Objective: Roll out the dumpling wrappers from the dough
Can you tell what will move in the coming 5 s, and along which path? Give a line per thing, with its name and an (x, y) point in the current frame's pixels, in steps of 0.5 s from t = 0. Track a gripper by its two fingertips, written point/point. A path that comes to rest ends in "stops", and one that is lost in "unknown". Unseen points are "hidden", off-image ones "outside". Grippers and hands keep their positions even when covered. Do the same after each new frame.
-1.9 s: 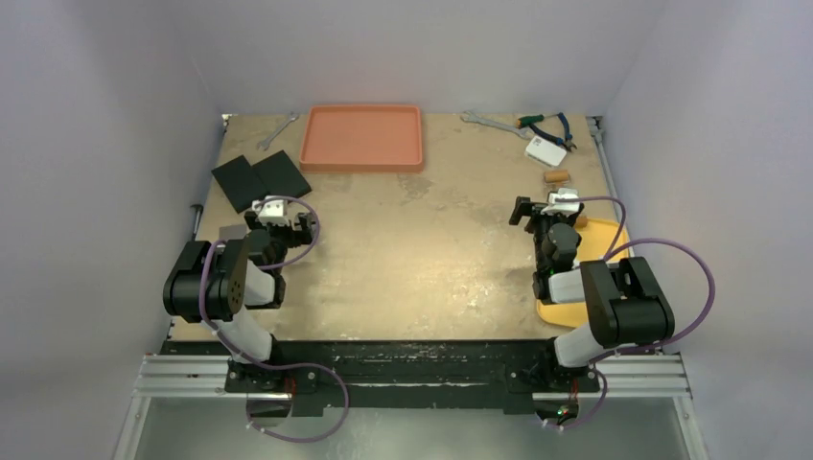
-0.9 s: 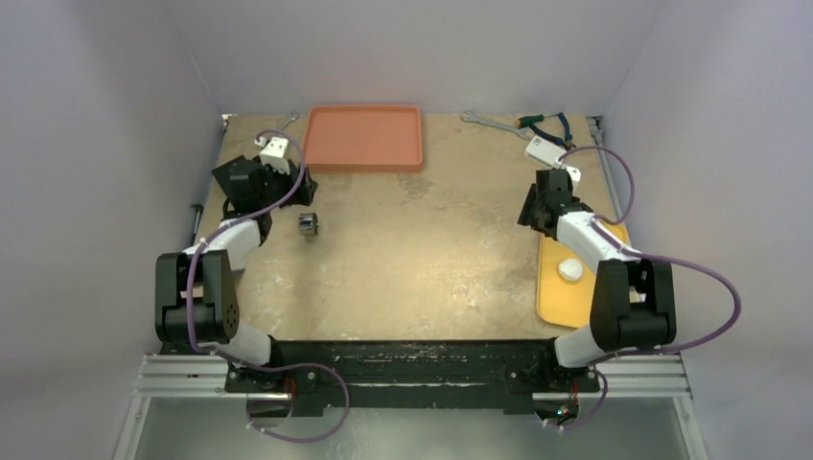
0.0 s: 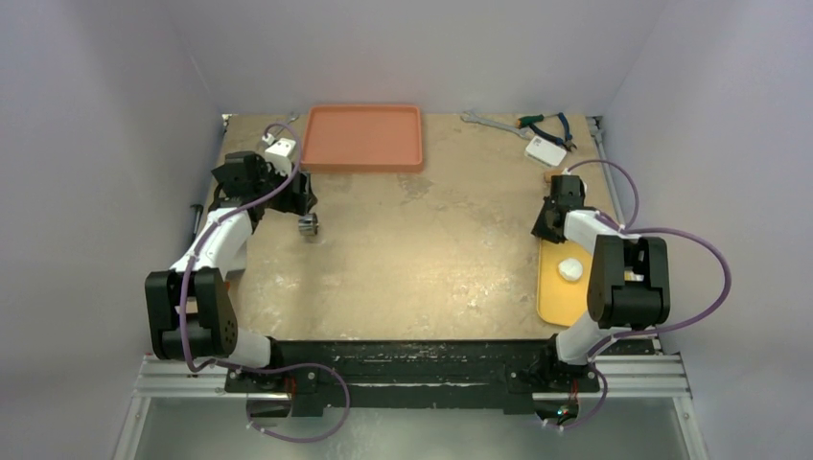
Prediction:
yellow tray: (583, 276) (562, 273) (515, 276) (473, 276) (462, 276) stops
white dough piece: (570, 269) (549, 269) (500, 274) (459, 273) (447, 274) stops
wooden double-ended roller: (559, 203) (555, 205) (503, 206) (462, 206) (451, 206) (450, 206) (450, 206) (451, 204) (449, 160) (430, 163) (407, 180)
robot's left gripper: (291, 192)/(315, 199) (290, 193)/(315, 200) (290, 193)/(315, 200) (290, 191)/(315, 198) (290, 191)/(315, 198) (289, 190)/(314, 197) (289, 192)/(314, 199) (290, 191)/(315, 198) (299, 182)/(321, 189) (341, 139)/(361, 158) (394, 137)/(413, 169)
robot's right gripper: (535, 233)/(541, 236) (519, 234)/(521, 235) (463, 243)/(465, 243) (420, 243)/(422, 243) (406, 238)/(417, 240) (401, 182)/(430, 184) (435, 190)/(460, 192) (446, 197)/(454, 197) (445, 156)/(456, 157) (424, 149)/(435, 147) (399, 174)/(410, 168)

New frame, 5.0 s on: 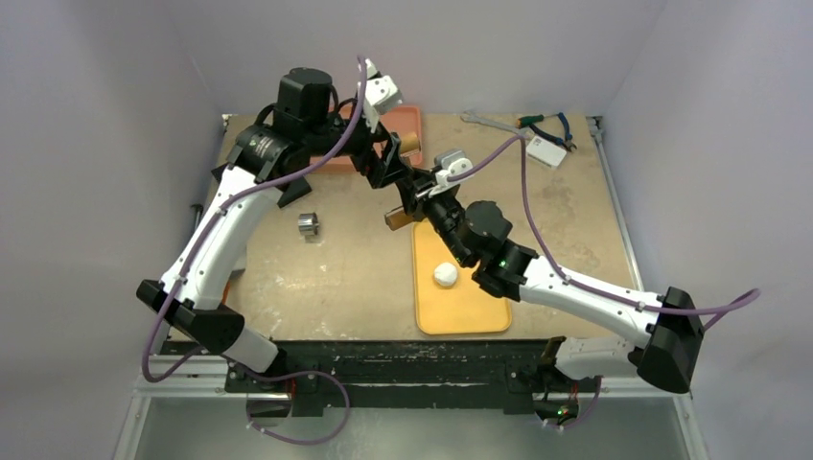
wooden double-ended roller: (405, 182) (405, 189) (416, 215) (428, 241) (429, 243) (430, 245) (434, 242) (440, 233) (447, 225) stops
robot's left gripper: (394, 139)/(412, 169) (402, 166)/(406, 174) (416, 206)/(419, 213) (436, 229)/(437, 236) (438, 237)/(437, 244) (438, 239)/(437, 247) (440, 235)/(439, 243) (449, 215)/(449, 223) (452, 214)/(452, 223) (453, 216)/(452, 224) (458, 205)/(458, 214)
robot's right gripper: (398, 174)/(409, 169) (393, 180)/(403, 173) (406, 222)/(416, 216) (417, 245)/(447, 224) (434, 237)/(462, 214) (439, 248)/(459, 227) (440, 241)/(457, 218) (447, 235)/(463, 209) (439, 232)/(449, 203) (439, 231)/(444, 213) (438, 240)/(444, 213)

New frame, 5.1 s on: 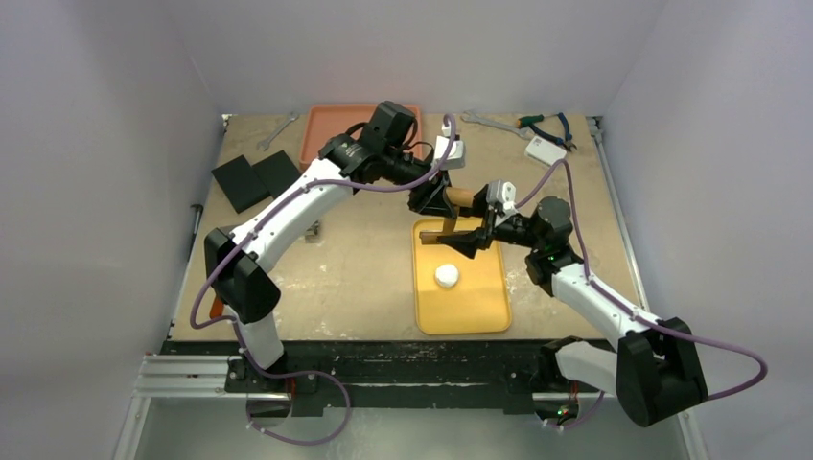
yellow tray: (461, 276) (461, 276) (461, 276) (461, 276) (460, 275) (451, 272) (428, 260) stops
white dough piece: (446, 274) (446, 274) (446, 274) (446, 274) (445, 274) (437, 272) (414, 260) stops
wooden double-ended roller: (450, 220) (453, 217) (461, 211) (481, 196) (496, 186) (489, 192) (474, 202) (434, 224) (418, 234) (416, 237) (416, 243)
robot's left gripper: (458, 206)/(458, 215) (461, 209)/(460, 217) (446, 175)/(453, 207) (399, 211)/(415, 233) (412, 215)/(426, 234) (420, 220)/(420, 220) (389, 207)/(389, 207) (383, 200)/(390, 210) (364, 220)/(377, 223) (376, 245)/(389, 246) (387, 242)/(387, 242)
robot's right gripper: (438, 238)/(444, 212) (439, 226)/(442, 215) (445, 213)/(450, 204) (475, 186)/(485, 182) (485, 184)/(495, 180) (478, 189)/(488, 185) (464, 197)/(472, 191) (420, 228)/(426, 220) (408, 234)/(413, 226) (404, 238)/(410, 231) (409, 243)/(415, 236)

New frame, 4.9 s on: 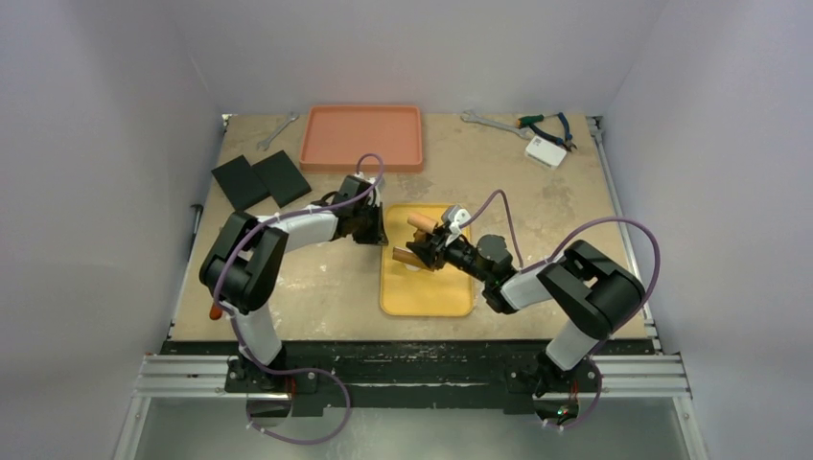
wooden double-ended roller: (417, 243) (410, 247) (404, 251) (406, 232) (417, 238) (419, 239) (421, 237) (423, 234) (422, 233) (426, 234) (430, 234)
robot's right gripper: (409, 243)/(415, 235) (405, 250)/(411, 242) (398, 259)/(404, 251) (396, 232)/(403, 226) (408, 235)/(416, 230) (401, 250)/(409, 245) (393, 263)/(400, 257) (409, 228)/(417, 225) (412, 229)/(420, 228) (420, 229)/(428, 229) (422, 230)/(430, 230)

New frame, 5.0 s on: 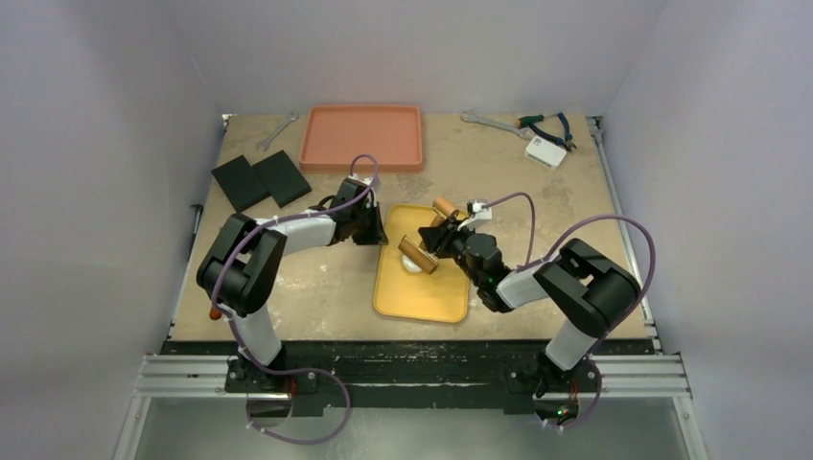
robot's right gripper: (423, 229)/(431, 229) (414, 234)/(422, 233) (417, 232)/(425, 232) (428, 226)/(436, 226) (427, 231)/(435, 231) (427, 230)/(436, 229) (411, 239)/(418, 238) stops

